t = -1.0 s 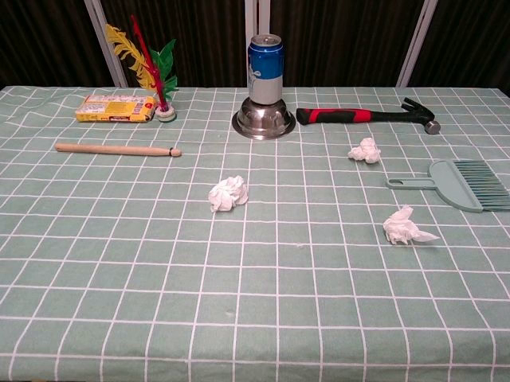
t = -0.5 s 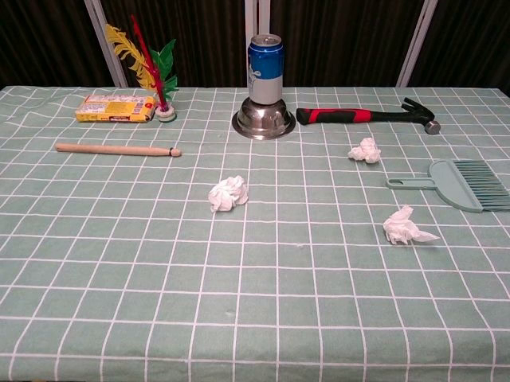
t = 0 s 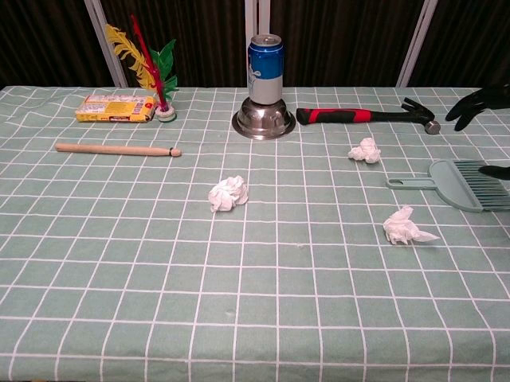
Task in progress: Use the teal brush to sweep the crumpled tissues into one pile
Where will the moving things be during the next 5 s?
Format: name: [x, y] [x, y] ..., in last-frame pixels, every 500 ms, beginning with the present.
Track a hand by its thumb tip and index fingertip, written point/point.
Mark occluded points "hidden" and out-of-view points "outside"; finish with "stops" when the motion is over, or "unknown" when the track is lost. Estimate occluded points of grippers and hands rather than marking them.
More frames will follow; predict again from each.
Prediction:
teal hand brush: [457, 185] [457, 185] [457, 185] [457, 186] [450, 162] [395, 131] [322, 151] [262, 153] [315, 136] [408, 151] [382, 195]
small crumpled white tissue: [365, 151] [365, 151] [365, 151] [365, 151] [365, 151] [362, 153] [331, 166] [265, 185] [245, 189] stops
round crumpled white tissue: [228, 194] [228, 194] [228, 194] [228, 194] [228, 194] [228, 194] [228, 194] [221, 195] [210, 197] stops
crumpled white tissue with pointed tail: [407, 227] [407, 227] [407, 227] [407, 227] [407, 227] [407, 227] [407, 227] [407, 227] [407, 227] [401, 227] [384, 227]
five-fingered robot hand: [480, 169]/[457, 129] [427, 181]/[414, 159] [417, 192]/[405, 172] [412, 192]/[402, 176] [407, 158]/[400, 145] [361, 111]/[355, 99] [290, 130]/[283, 119] [228, 130]/[223, 117] [285, 109]/[282, 96] [382, 123]/[379, 110] [351, 166]/[349, 153]

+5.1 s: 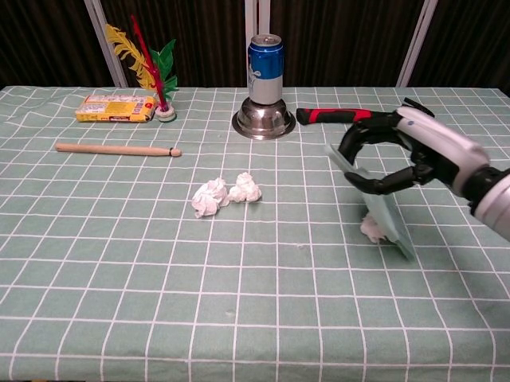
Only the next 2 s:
teal hand brush: [376, 204] [283, 187] [225, 174] [245, 145] [427, 156]
small crumpled white tissue: [245, 189] [245, 189] [229, 183] stops
crumpled white tissue with pointed tail: [381, 227] [294, 212] [236, 203] stops
five-fingered robot hand: [345, 175]/[343, 162] [245, 163]/[243, 148] [188, 150]/[186, 134] [211, 116]/[210, 100] [382, 149]/[375, 133]

